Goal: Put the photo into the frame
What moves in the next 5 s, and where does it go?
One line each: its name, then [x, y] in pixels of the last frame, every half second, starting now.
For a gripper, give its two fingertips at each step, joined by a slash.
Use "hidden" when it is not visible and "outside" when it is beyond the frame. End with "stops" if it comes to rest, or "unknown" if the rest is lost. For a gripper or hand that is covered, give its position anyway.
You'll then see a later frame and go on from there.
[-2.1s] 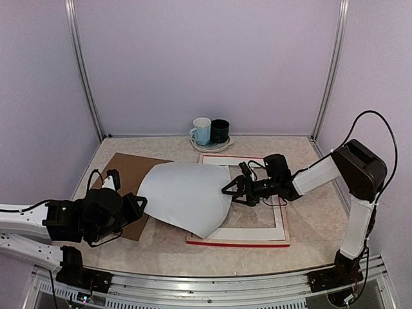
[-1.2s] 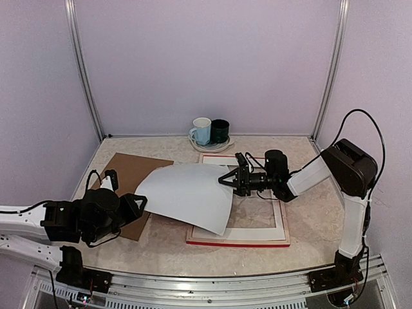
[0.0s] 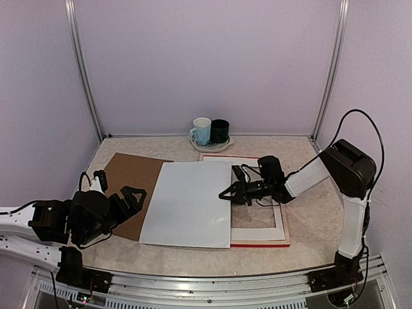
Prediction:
white photo sheet: [191, 203] [191, 201] [192, 199] [192, 197] [191, 197] [190, 196] [190, 196] [190, 196] [194, 196] [202, 195] [211, 195]
robot's right gripper: [220, 197]/[220, 198] [219, 196]/[220, 197] [221, 193]/[222, 194] [222, 193]/[225, 195] [221, 190]/[223, 193] [219, 189]/[222, 194] [217, 190]/[221, 196] [218, 193]/[218, 194] [223, 191]/[223, 191] [232, 190]/[232, 190] [241, 190]/[241, 190]

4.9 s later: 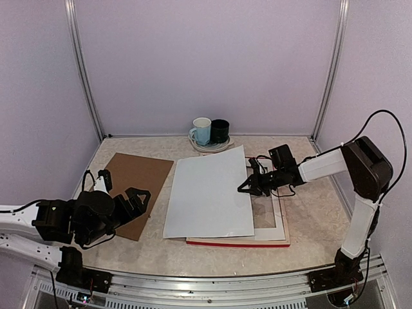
white photo sheet: [210, 195] [218, 195] [224, 194] [227, 194] [230, 194] [233, 194] [235, 194] stops
robot's right gripper: [239, 190]/[239, 190] [248, 191]/[248, 191] [254, 191]/[254, 191] [257, 191]/[257, 191] [260, 190]/[260, 190] [262, 191]/[262, 191] [264, 191]/[264, 191] [266, 192]/[266, 192] [267, 192]/[267, 192] [266, 191]/[267, 192] [266, 188]/[272, 189]

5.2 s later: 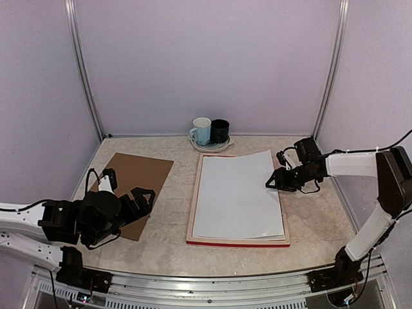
robot's left gripper: [133, 204]/[154, 193] [133, 204]/[154, 193] [138, 206]/[162, 198] [159, 197]/[186, 197] [176, 196]/[201, 199] [185, 198]/[206, 201] [188, 199]/[206, 202] [189, 200]/[206, 202] [185, 197]/[202, 198] [180, 189]/[195, 190] [173, 191]/[191, 192]
robot's right gripper: [267, 185]/[275, 187] [272, 183]/[285, 184] [277, 183]/[293, 183] [279, 194]/[298, 194] [273, 212]/[297, 212] [280, 224]/[305, 225] [283, 228]/[308, 230] [281, 224]/[307, 224] [282, 197]/[309, 200] [282, 176]/[305, 181] [275, 181]/[296, 185]

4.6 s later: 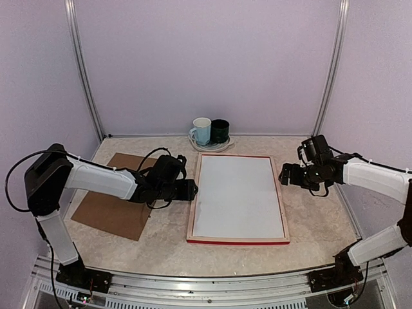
brown backing board: [125, 192] [125, 192] [125, 192] [125, 192] [125, 192] [128, 193] [134, 195] [140, 196] [146, 196] stops
robot's left gripper: [183, 189]/[197, 190] [163, 188]/[184, 190] [113, 170]/[134, 160] [93, 169]/[111, 157] [89, 179]/[106, 167] [92, 184]/[109, 172] [98, 186]/[115, 173] [105, 190]/[121, 177] [109, 192]/[126, 179] [104, 196]/[121, 182] [107, 196]/[125, 183]
robot's right gripper: [280, 178]/[302, 182] [273, 180]/[294, 184] [241, 174]/[261, 175] [203, 180]/[224, 179] [190, 186]/[210, 185] [176, 186]/[195, 186] [166, 188]/[185, 191] [164, 190]/[184, 197] [163, 187]/[182, 197] [163, 185]/[184, 194] [163, 185]/[184, 193]

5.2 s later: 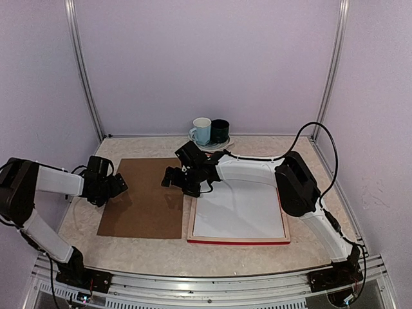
brown backing board: [146, 196] [145, 197] [144, 198] [147, 195] [156, 200] [166, 204] stops
robot's left gripper: [106, 197]/[125, 185] [106, 197]/[124, 185] [106, 197]/[124, 185] [111, 199]/[129, 188] [125, 203]/[145, 193] [126, 203]/[147, 193] [125, 200]/[144, 189] [128, 200]/[148, 190] stops
robot's right gripper: [163, 185]/[184, 193] [162, 185]/[182, 193] [164, 187]/[181, 197] [168, 173]/[183, 184] [190, 188]/[204, 199] [193, 190]/[208, 201] [194, 191]/[211, 202] [191, 190]/[208, 200] [190, 188]/[206, 199] [191, 190]/[209, 200] [188, 190]/[204, 201]

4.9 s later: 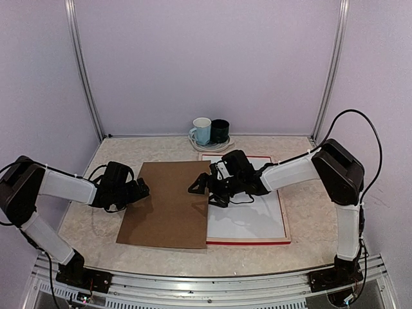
brown backing board: [169, 203] [165, 196] [148, 182] [146, 180] [145, 180] [144, 180] [143, 180] [141, 179] [139, 179] [136, 180] [130, 181]
robot's left gripper: [129, 199]/[148, 189] [129, 200]/[148, 190] [130, 194]/[149, 182] [132, 197]/[151, 186] [131, 171]/[148, 158] [126, 152]/[141, 137] [129, 131]/[142, 115] [131, 143]/[146, 132] [131, 147]/[142, 140] [127, 145]/[130, 143] [119, 148]/[120, 148]
robot's right gripper: [189, 191]/[205, 201] [180, 177]/[195, 189] [150, 149]/[161, 161] [140, 147]/[150, 159] [140, 151]/[151, 162] [139, 155]/[150, 165] [138, 157]/[149, 167] [139, 164]/[150, 174] [138, 169]/[150, 178] [139, 174]/[151, 183] [142, 178]/[154, 185]

